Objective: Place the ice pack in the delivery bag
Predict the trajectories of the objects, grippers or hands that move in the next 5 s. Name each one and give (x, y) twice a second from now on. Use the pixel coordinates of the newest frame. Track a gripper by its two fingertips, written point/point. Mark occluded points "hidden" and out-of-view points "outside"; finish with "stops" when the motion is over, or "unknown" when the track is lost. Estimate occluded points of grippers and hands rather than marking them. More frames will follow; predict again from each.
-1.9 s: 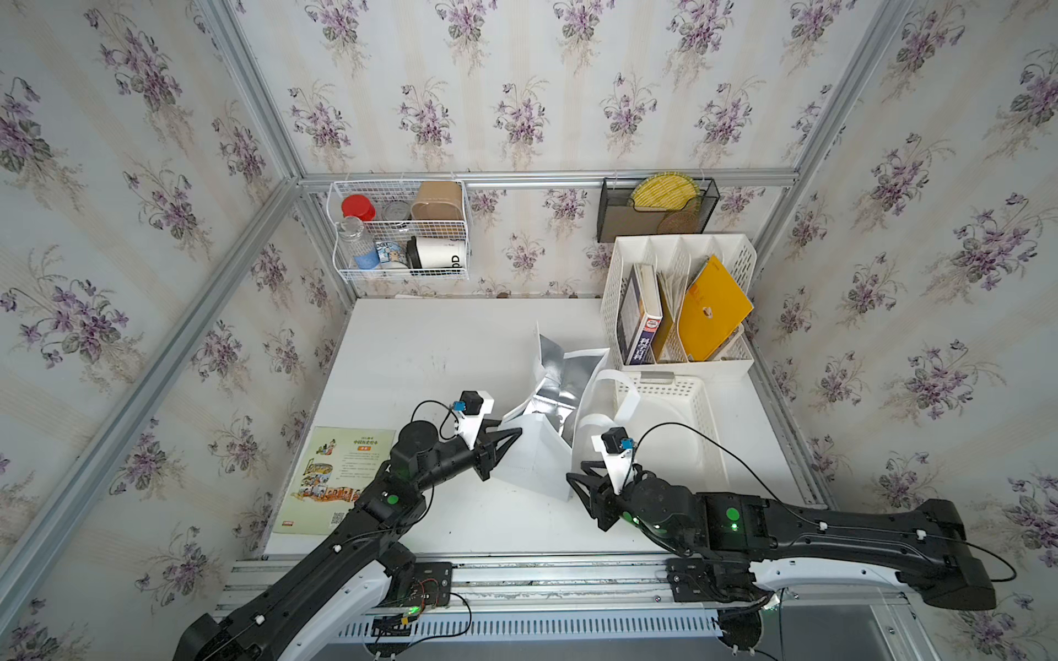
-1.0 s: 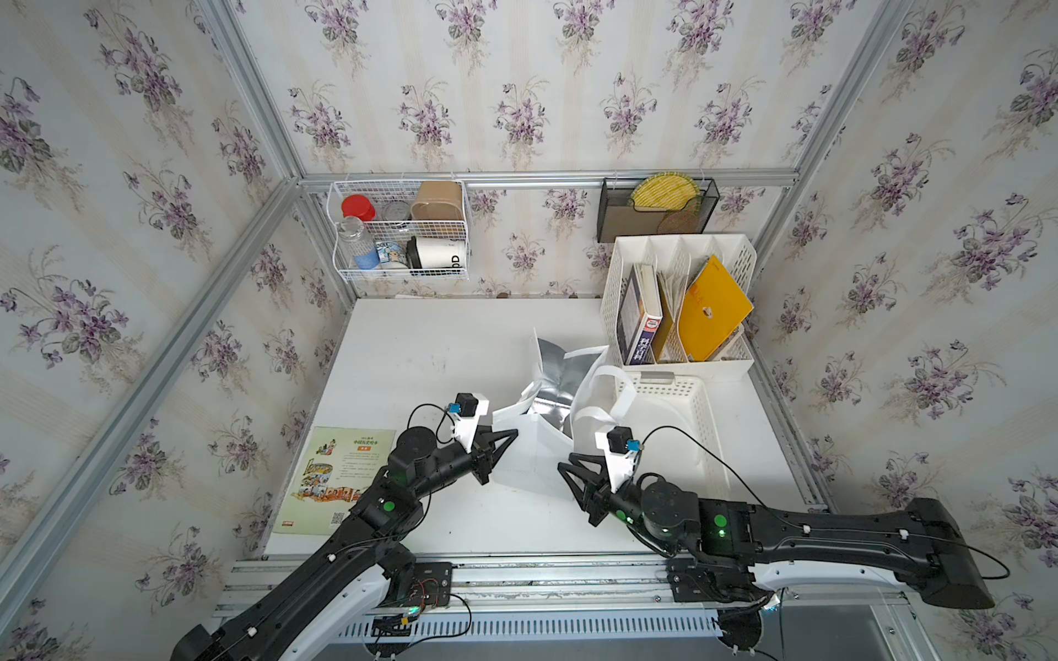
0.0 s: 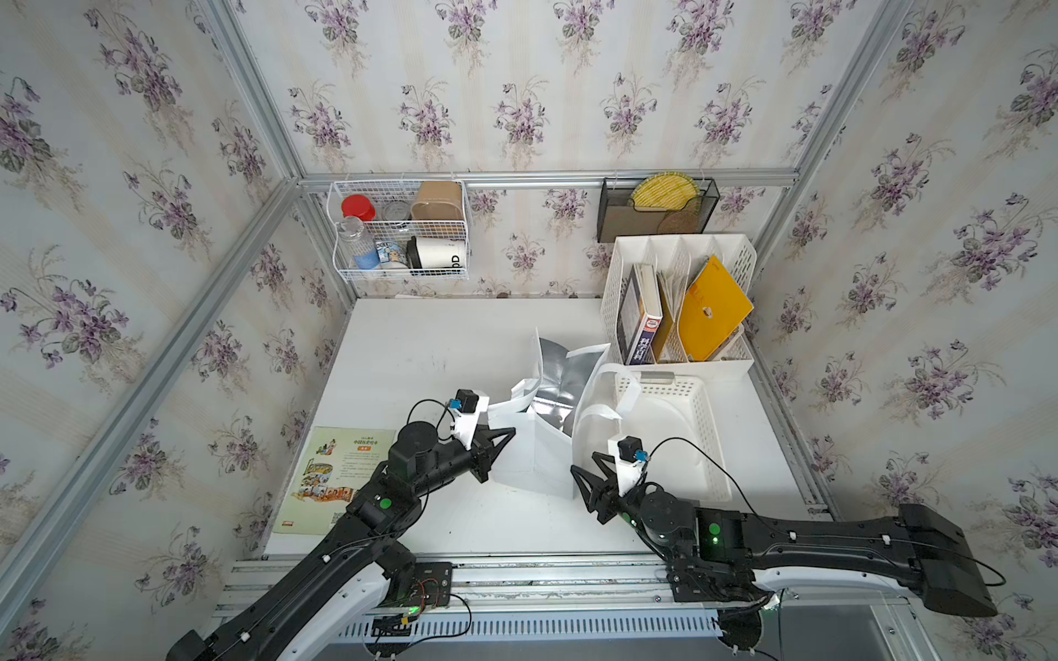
robot's right gripper: (572, 468)/(592, 455) (564, 462)/(573, 455) (560, 468)/(573, 457) (557, 461)/(559, 460) (540, 458)/(541, 457) (533, 456)/(535, 455) (523, 458)/(524, 457) (514, 462)/(516, 460) (512, 463)/(514, 461) (513, 463)/(517, 459) (536, 455)/(551, 438)

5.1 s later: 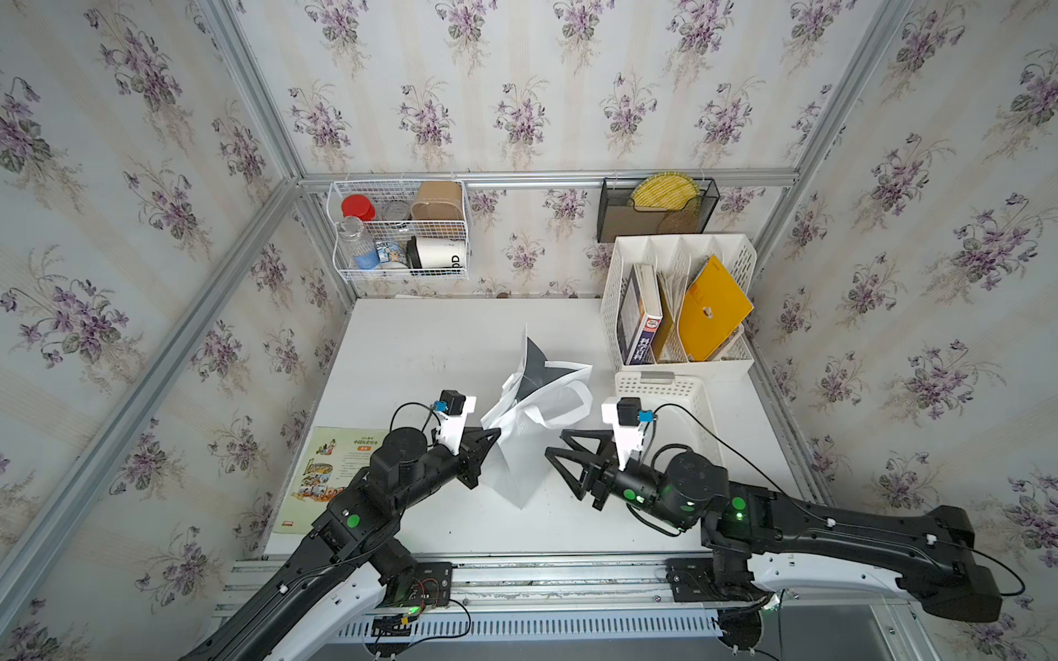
robot's left gripper: (499, 430)/(500, 431) (506, 434)/(507, 435) (504, 435)/(505, 436) (504, 435)/(505, 436) (506, 436)/(507, 437) (504, 437)/(508, 442) (498, 436)/(511, 448) (502, 437)/(515, 449) (508, 438)/(512, 442) stops
robot's right gripper: (547, 450)/(562, 434) (537, 409)/(558, 402) (542, 439)/(551, 436) (548, 403)/(570, 404) (531, 400)/(553, 409) (528, 404)/(537, 410) (526, 405)/(535, 411) (522, 405)/(531, 411) (519, 406)/(529, 411) (530, 398)/(542, 411) (520, 409)/(531, 425)

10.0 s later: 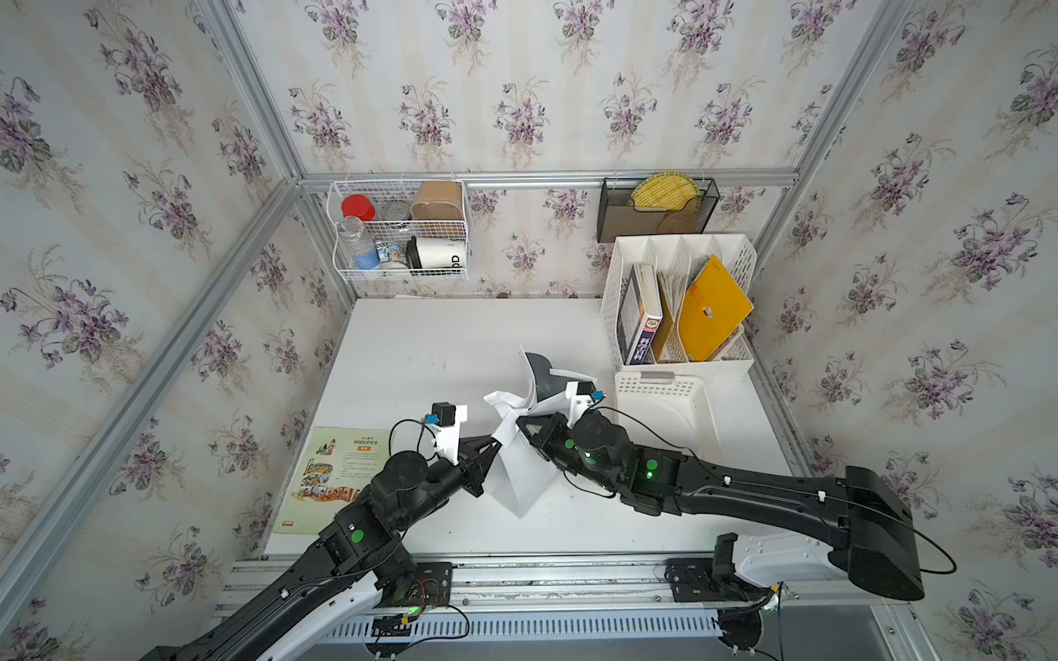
robot's left gripper: (502, 437)/(503, 438) (494, 441)/(498, 443) (481, 432)/(490, 437) (479, 420)/(497, 423) (491, 420)/(510, 421) (513, 427)/(526, 428) (520, 430)/(527, 430) (523, 430)/(524, 430) (521, 430)/(522, 430) stops
robot's right gripper: (521, 420)/(522, 421) (520, 421)/(521, 422) (526, 418)/(527, 419) (529, 420)/(530, 421) (533, 423)/(534, 424) (534, 424)/(535, 425) (534, 424)/(535, 425) (534, 424)/(535, 425) (540, 415)/(549, 422) (566, 392)/(587, 402) (584, 383)/(613, 394)

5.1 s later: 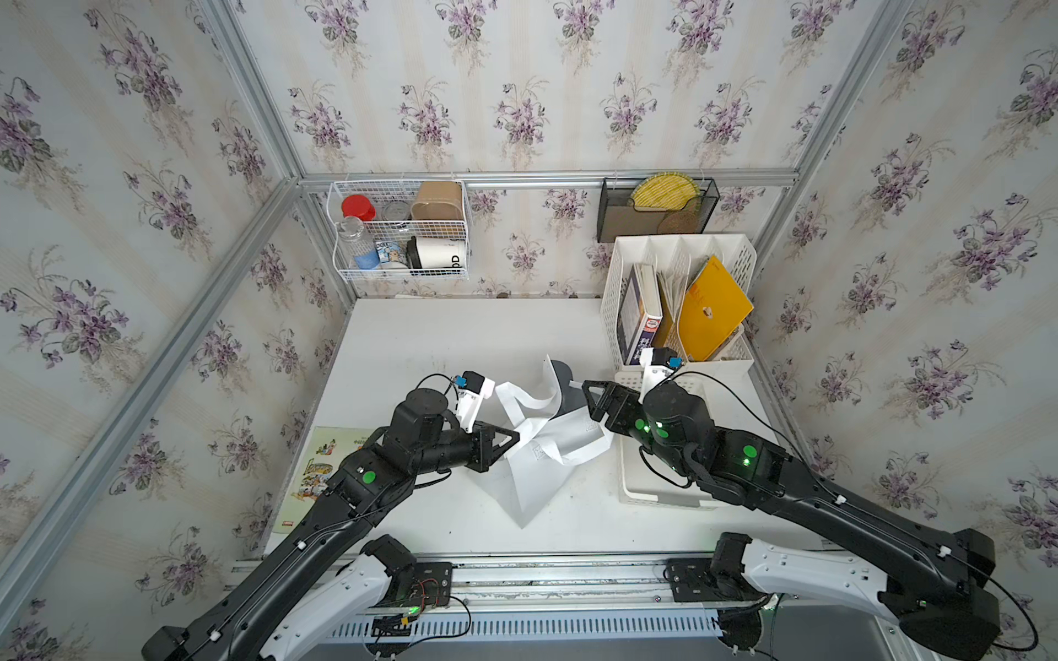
robot's left gripper: (517, 436)/(518, 437) (507, 436)/(508, 436) (503, 438)/(509, 440) (504, 446)/(515, 450) (509, 447)/(510, 448) (494, 438)/(511, 444) (482, 409)/(505, 426) (554, 431)/(571, 449) (550, 413)/(567, 416) (503, 409)/(529, 411) (496, 393)/(521, 387)
robot's right gripper: (585, 384)/(615, 395) (569, 396)/(598, 397) (578, 430)/(597, 430) (577, 434)/(583, 435) (576, 433)/(578, 433) (576, 431)/(579, 431) (574, 428)/(578, 428) (580, 424)/(584, 424) (582, 425)/(586, 425) (583, 424)/(588, 424) (586, 418)/(603, 420)

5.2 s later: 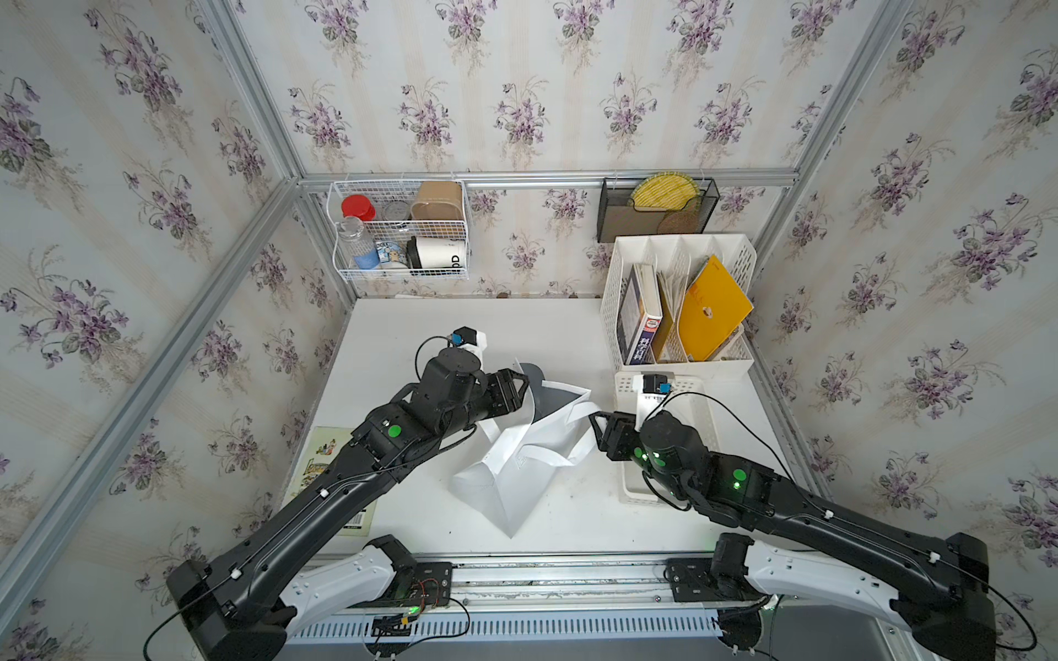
robot's left gripper: (504, 386)/(528, 380) (509, 374)/(532, 366) (523, 376)/(547, 373) (515, 384)/(539, 384) (519, 377)/(531, 378) (519, 376)/(526, 377) (524, 375)/(525, 375) (530, 380)/(531, 380) (539, 387)/(540, 387) (522, 381)/(523, 382) (532, 385)/(534, 386)
robot's right gripper: (591, 413)/(614, 414) (620, 394)/(643, 394) (583, 401)/(609, 392) (573, 410)/(596, 398) (564, 409)/(578, 398) (568, 401)/(584, 389) (560, 404)/(571, 392) (560, 395)/(561, 394) (559, 388)/(560, 387) (561, 407)/(566, 402) (574, 410)/(589, 392)

